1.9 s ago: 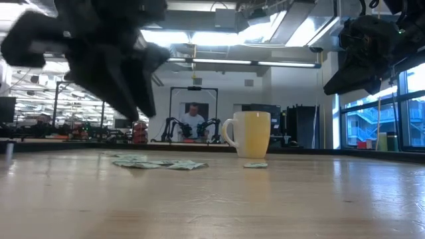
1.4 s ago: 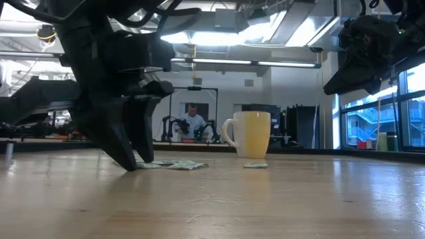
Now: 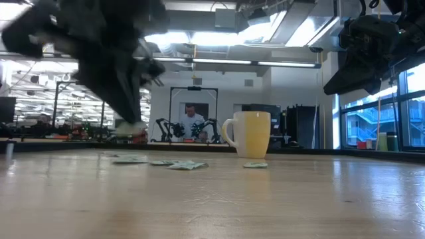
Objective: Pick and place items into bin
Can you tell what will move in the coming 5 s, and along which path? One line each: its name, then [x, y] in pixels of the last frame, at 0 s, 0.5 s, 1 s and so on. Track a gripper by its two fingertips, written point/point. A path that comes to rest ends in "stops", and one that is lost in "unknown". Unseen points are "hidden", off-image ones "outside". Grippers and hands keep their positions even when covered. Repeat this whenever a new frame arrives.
pale green tea packet: [188, 166] [188, 166] [188, 166] [188, 166] [188, 166] [188, 166] [188, 166] [188, 166] [188, 166] [184, 165] [119, 109]
robot's left gripper: [134, 122]/[134, 122] outside outside outside outside [125, 75]/[117, 72] [137, 120]/[130, 121] [165, 133]/[155, 135] [180, 164]/[169, 169] [173, 175]/[169, 176] [149, 119]/[149, 119]

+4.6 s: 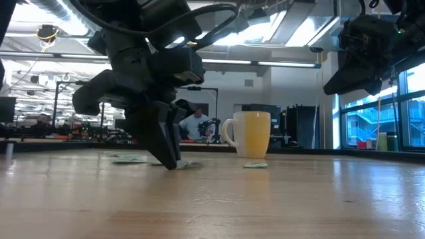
pale green tea packet: [183, 165] [103, 95] [39, 40] hidden hidden hidden hidden hidden hidden hidden hidden
robot's left gripper: [171, 173]/[169, 173] [139, 93]/[138, 93] outside outside outside outside [103, 28]/[97, 23] [100, 75]/[96, 73] [107, 69]/[99, 64] [113, 73]/[105, 68] [113, 74]/[105, 68]
robot's right gripper: [325, 90]/[326, 92] [325, 90]/[326, 93] [325, 90]/[326, 93] [325, 90]/[326, 92] [313, 70]/[313, 73] [292, 52]/[291, 56] [270, 92]/[270, 94] [261, 109]/[263, 115] [259, 137]/[262, 140] [251, 165]/[256, 164] [253, 168]/[255, 167]

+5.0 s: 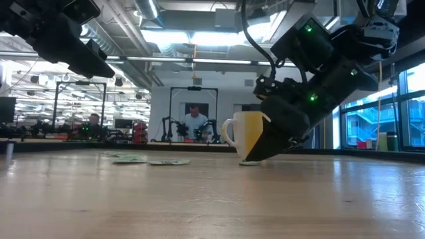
pale green tea packet: [250, 163] [259, 134] [388, 37] hidden hidden hidden hidden hidden hidden hidden hidden
robot's left gripper: [113, 74]/[105, 68] [112, 74]/[104, 68] [115, 73]/[107, 68] [122, 61]/[113, 57] [124, 56]/[115, 53] [123, 56]/[115, 53] [124, 57]/[115, 53] [134, 68]/[127, 63] [165, 92]/[156, 91] [171, 140]/[166, 143] [162, 166]/[157, 169]
robot's right gripper: [253, 168]/[255, 167] [256, 130]/[257, 131] [365, 50]/[365, 56] outside outside outside outside outside [358, 76]/[360, 85] [324, 95]/[326, 103] [318, 92]/[319, 100]

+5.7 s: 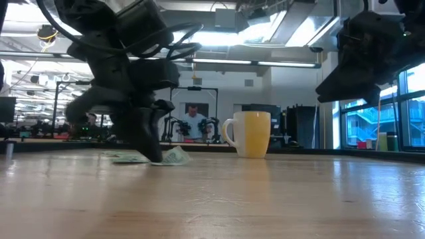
pale green tea packet: [171, 157] [110, 80] [61, 19] hidden hidden hidden hidden hidden hidden hidden hidden
robot's left gripper: [155, 166]/[154, 166] [145, 74]/[145, 74] [25, 11]/[25, 11] outside outside outside [13, 59]/outside [122, 107]/[115, 106] [133, 148]/[127, 149] [131, 168]/[129, 169] [128, 167]/[128, 167]

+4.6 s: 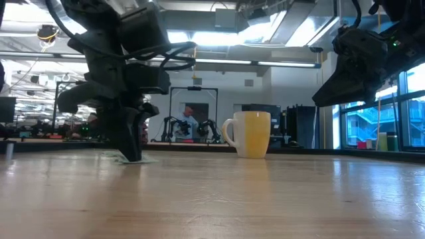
pale green tea packet: [136, 159] [125, 157] [91, 58] [3, 35] hidden hidden hidden hidden hidden hidden hidden
robot's left gripper: [131, 169]/[128, 169] [124, 161]/[123, 161] [90, 61]/[89, 61] outside outside outside [72, 80]/[64, 76] [139, 105]/[136, 104] [154, 104]/[149, 103] [151, 128]/[145, 128] [141, 160]/[135, 161]

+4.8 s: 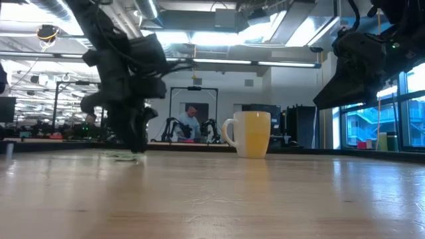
pale green tea packet: [129, 158] [133, 157] [135, 150] [115, 103] [86, 49] hidden hidden hidden hidden hidden hidden
robot's left gripper: [144, 152]/[138, 153] [138, 164]/[134, 165] [137, 158]/[136, 158] [138, 103]/[138, 103] [51, 47]/[51, 47] outside outside outside [106, 92]/[101, 90] [130, 111]/[127, 110] [135, 143]/[130, 142]

